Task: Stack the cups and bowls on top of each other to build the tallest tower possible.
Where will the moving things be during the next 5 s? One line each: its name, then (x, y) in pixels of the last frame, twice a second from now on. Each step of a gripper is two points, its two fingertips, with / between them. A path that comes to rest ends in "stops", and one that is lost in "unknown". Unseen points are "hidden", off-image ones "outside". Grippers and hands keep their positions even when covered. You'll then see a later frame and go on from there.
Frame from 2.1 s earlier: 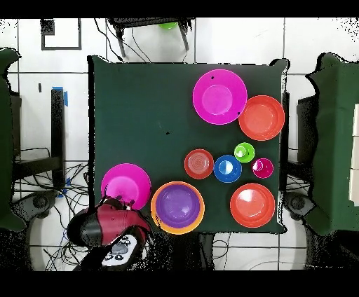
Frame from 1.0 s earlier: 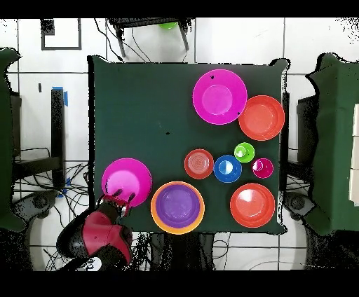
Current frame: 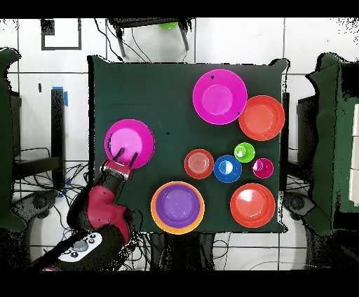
upside-down magenta bowl: (130, 144) (131, 136) (133, 130) (137, 127) (143, 127) (147, 127) (151, 120) (155, 111) (158, 106) (159, 105) (158, 108)
gripper: (124, 148)/(134, 152) (126, 139)/(136, 143) (128, 134)/(138, 138) (133, 130)/(142, 135) (139, 133)/(149, 137) (143, 130)/(153, 134) (147, 121)/(157, 124) (152, 111)/(162, 113) (155, 105)/(165, 106) (154, 106)/(164, 106) (155, 112)/(165, 112)

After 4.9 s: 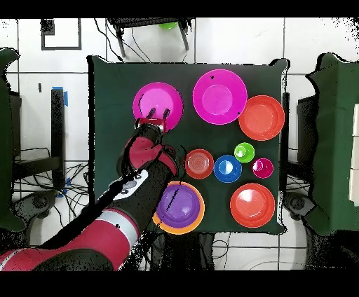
upside-down magenta bowl: (158, 107) (156, 112) (154, 114) (154, 115) (149, 116) (151, 108) (155, 103) stops
gripper: (155, 109)/(165, 110) (152, 116)/(163, 117) (150, 119)/(161, 120) (149, 120)/(160, 121) (143, 120)/(154, 122) (145, 112)/(155, 113) (157, 100)/(167, 101) (162, 102)/(172, 102) (161, 108)/(172, 108) (166, 103)/(178, 103) (182, 117)/(193, 119)

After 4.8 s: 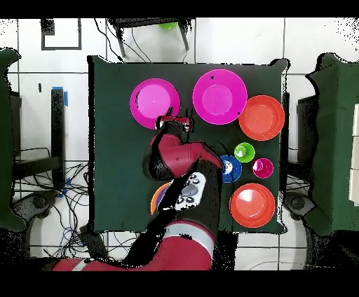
gripper: (173, 106)/(185, 107) (188, 134)/(199, 136) (184, 157)/(194, 160) (174, 162)/(184, 165) (169, 166)/(179, 168) (168, 169)/(179, 171) (170, 166)/(181, 168) (190, 166)/(200, 170) (210, 173)/(220, 178) (211, 185)/(221, 189) (211, 193)/(221, 196)

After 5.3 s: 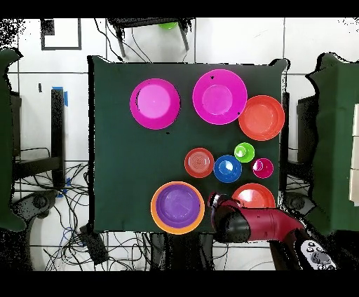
gripper: (218, 192)/(228, 196) (220, 188)/(230, 191) (220, 188)/(230, 191) (224, 192)/(234, 195) (223, 192)/(233, 195) (219, 193)/(229, 195) (218, 193)/(228, 195) (222, 190)/(232, 192) (230, 185)/(240, 187) (232, 185)/(242, 187) (226, 188)/(236, 190)

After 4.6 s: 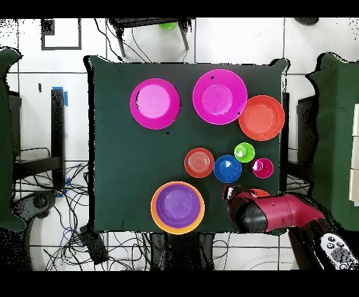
gripper: (231, 186)/(241, 188) (224, 190)/(234, 192) (218, 194)/(228, 195) (220, 194)/(230, 195) (232, 192)/(242, 194) (233, 194)/(243, 195) (226, 202)/(236, 204) (228, 207)/(238, 208) (237, 207)/(238, 208) (239, 206)/(240, 206) (241, 207)/(241, 207)

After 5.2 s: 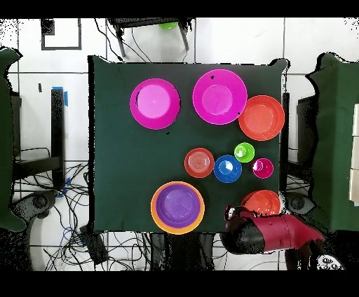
red-orange bowl: (261, 212) (259, 203) (236, 187) (210, 167) (185, 140) (162, 116) (149, 106) (150, 102) (158, 98) (159, 96) (156, 95)
gripper: (241, 208)/(241, 208) (239, 200)/(239, 200) (219, 185)/(219, 185) (189, 166)/(189, 166) (165, 143)/(165, 143) (140, 118)/(140, 118) (122, 105)/(122, 105) (127, 105)/(127, 105) (135, 100)/(135, 100) (137, 100)/(137, 100) (137, 104)/(137, 104)

